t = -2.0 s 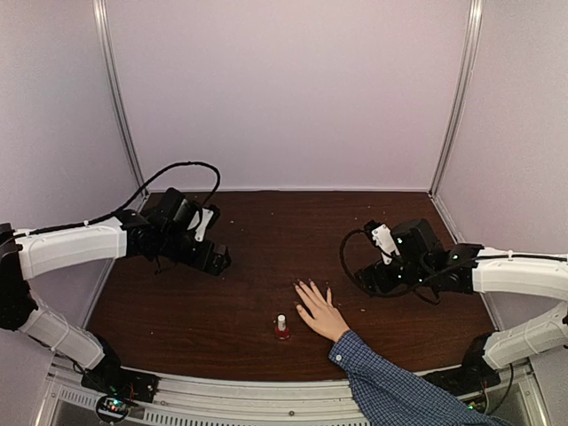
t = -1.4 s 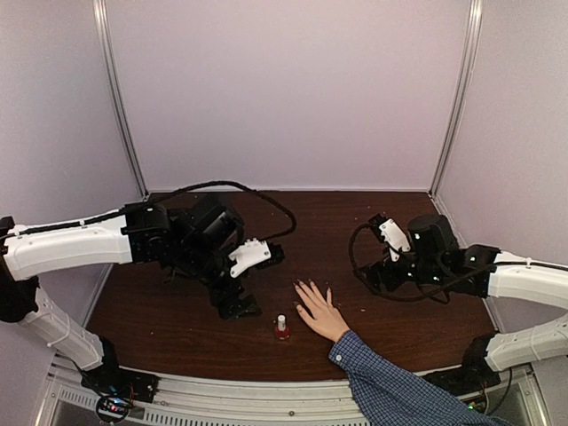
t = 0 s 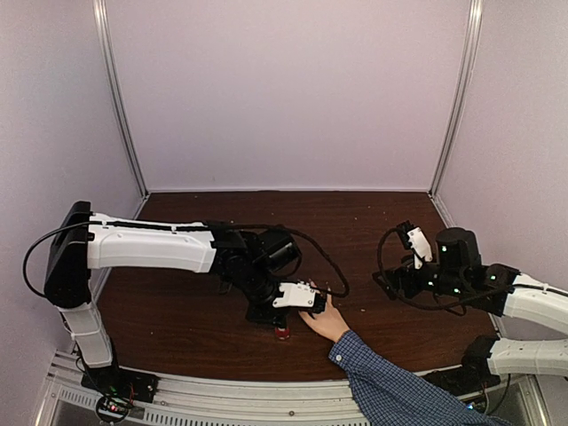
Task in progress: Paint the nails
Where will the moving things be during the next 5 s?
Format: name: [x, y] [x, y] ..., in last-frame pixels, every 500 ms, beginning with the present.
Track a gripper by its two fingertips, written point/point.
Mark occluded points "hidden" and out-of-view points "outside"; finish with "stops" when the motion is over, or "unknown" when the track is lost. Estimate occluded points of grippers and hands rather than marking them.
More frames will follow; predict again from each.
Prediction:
red nail polish bottle with white cap: [281, 328] [282, 328] [286, 323] [295, 305] [304, 290] [305, 290] [304, 291] [301, 292] [297, 299] [297, 300] [301, 291]
robot's left gripper: [287, 315]/[284, 328] [285, 319]/[283, 325] [290, 310]/[289, 316] [293, 290]/[292, 296] [298, 276]/[297, 282] [300, 278]/[300, 284] [300, 279]/[300, 286] [283, 273]/[276, 300] [293, 284]/[281, 309] [293, 295]/[290, 303] [298, 284]/[295, 292]
robot's right gripper: [374, 276]/[402, 261] [375, 275]/[402, 261] [363, 277]/[383, 262] [337, 302]/[343, 274] [316, 316]/[315, 291] [309, 315]/[308, 299] [308, 311]/[307, 303] [307, 308]/[306, 300] [303, 320]/[300, 312] [304, 325]/[300, 317] [306, 310]/[304, 302]

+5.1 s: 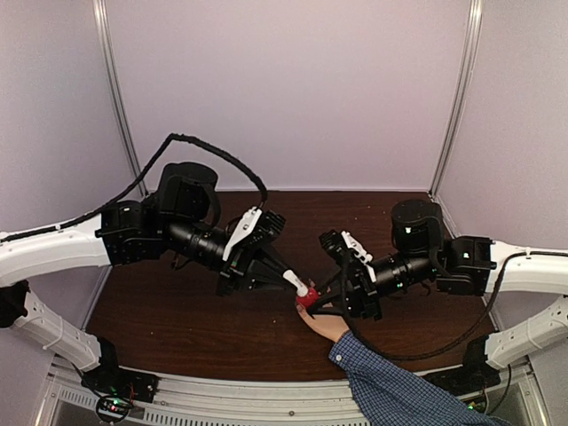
red nail polish bottle with white cap: [302, 290] [312, 265] [319, 251] [311, 254] [305, 273] [305, 270] [309, 251] [310, 230] [314, 221] [309, 251] [303, 283]
robot's left gripper: [299, 281]/[296, 289] [308, 258]/[309, 264] [312, 244]/[315, 250] [303, 241]/[302, 262] [312, 253]/[304, 270] [313, 262]/[310, 270] [316, 240]/[315, 246] [313, 217]/[316, 221] [300, 211]/[311, 218] [282, 226]/[283, 253] [281, 267]/[273, 294]
robot's right gripper: [307, 307]/[305, 298] [316, 280]/[318, 272] [320, 267]/[324, 259] [311, 277]/[312, 269] [307, 295]/[305, 287] [306, 296]/[304, 287] [308, 270]/[309, 262] [310, 246]/[315, 240] [313, 238]/[319, 232] [313, 272]/[315, 264] [314, 309]/[313, 302]

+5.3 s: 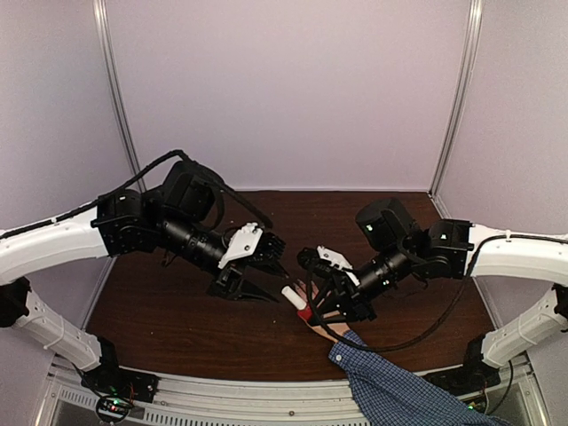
red nail polish bottle with white cap: [299, 304] [297, 308] [296, 310] [304, 299] [318, 283] [326, 268] hidden hidden hidden [318, 264] [307, 311]
robot's left gripper: [287, 277]/[278, 302] [288, 289]/[282, 306] [285, 300]/[282, 307] [292, 289]/[290, 296] [304, 276]/[303, 282] [309, 259]/[311, 263] [312, 247]/[315, 250] [314, 245]/[318, 246] [293, 238]/[306, 241] [266, 234]/[268, 255] [278, 287]/[267, 319]
robot's right gripper: [310, 323]/[308, 316] [308, 326]/[306, 319] [307, 328]/[306, 321] [315, 312]/[315, 304] [327, 298]/[328, 289] [333, 279]/[336, 270] [337, 263]/[341, 254] [341, 259]/[345, 250] [332, 261]/[337, 252] [326, 276]/[330, 267] [319, 330]/[318, 320]

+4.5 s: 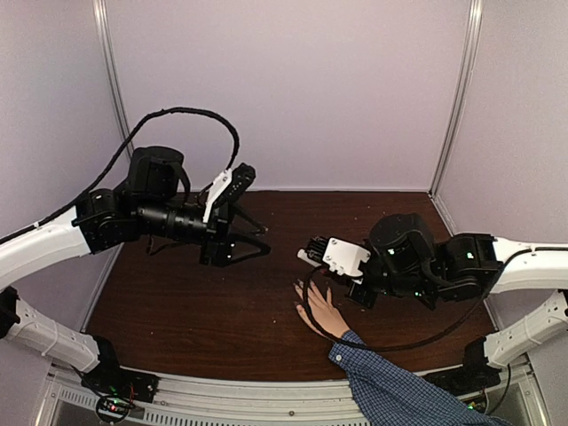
red nail polish bottle with white cap: [318, 264] [308, 310] [303, 337] [301, 344] [304, 343] [312, 326] [318, 305] hidden hidden hidden [319, 279]
robot's left gripper: [267, 232]/[270, 250] [278, 284]/[267, 316] [287, 323]/[273, 346] [293, 333]/[281, 348] [292, 337]/[287, 343] [298, 312]/[295, 319] [303, 297]/[301, 304] [305, 279]/[306, 285] [309, 270]/[312, 275] [309, 261]/[312, 264] [304, 246]/[318, 257]
robot's right gripper: [327, 274]/[330, 265] [320, 326]/[319, 317] [318, 350]/[314, 342] [318, 357]/[314, 349] [317, 358]/[313, 350] [321, 332]/[320, 323] [325, 318]/[326, 308] [328, 297]/[330, 287] [334, 284]/[336, 274] [334, 276]/[337, 266] [327, 280]/[331, 270]

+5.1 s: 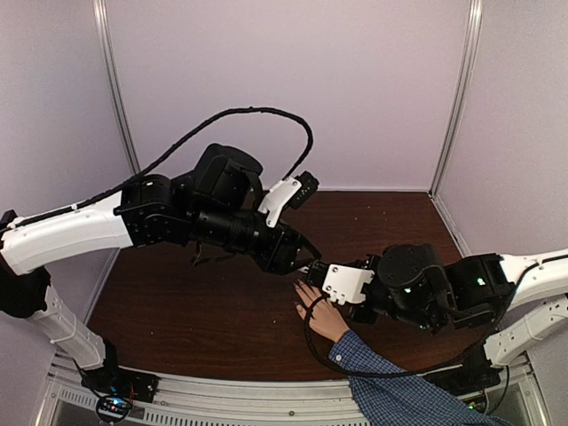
red nail polish bottle with white cap: [319, 279] [323, 269] [314, 295] [312, 306] [315, 300] [319, 262] [315, 236] [311, 234] [308, 247] [305, 260] [302, 276]
robot's left gripper: [303, 243]/[318, 256] [277, 221]/[289, 247] [305, 254]/[295, 287] [314, 279]/[302, 302] [316, 283]/[311, 292] [321, 239]/[321, 246] [309, 211]/[314, 214] [302, 208]/[307, 209] [271, 188]/[296, 202] [300, 225]/[299, 257] [311, 246]/[300, 272]
robot's right gripper: [327, 281]/[330, 270] [336, 270]/[340, 260] [318, 315]/[316, 305] [319, 327]/[314, 318] [321, 320]/[316, 311] [320, 278]/[320, 269] [315, 251]/[319, 244] [312, 246]/[317, 240] [316, 254]/[320, 247] [308, 278]/[309, 270] [307, 299]/[304, 292]

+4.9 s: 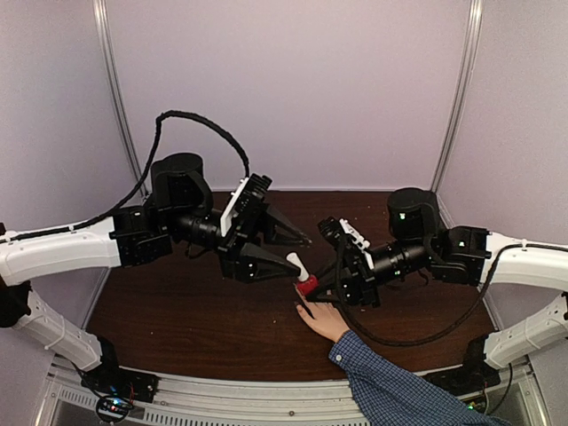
red nail polish bottle with white cap: [303, 275] [300, 283] [299, 286] [302, 270] [305, 254] [313, 239] [314, 236] [312, 245] [307, 260] [302, 275] [302, 275]
robot's left gripper: [310, 243]/[299, 271] [311, 257]/[300, 276] [307, 265]/[300, 274] [311, 257]/[307, 264] [316, 232]/[315, 239] [318, 214]/[320, 218] [312, 210]/[316, 212] [292, 196]/[305, 209] [295, 227]/[287, 254] [304, 247]/[292, 267] [303, 259]/[296, 268]
robot's right gripper: [307, 296]/[305, 288] [305, 305]/[301, 297] [304, 307]/[300, 299] [304, 297]/[301, 289] [306, 273]/[308, 265] [314, 255]/[318, 248] [318, 251]/[323, 244] [313, 259]/[318, 252] [305, 282]/[306, 274] [306, 298]/[302, 289] [305, 296]/[301, 287]

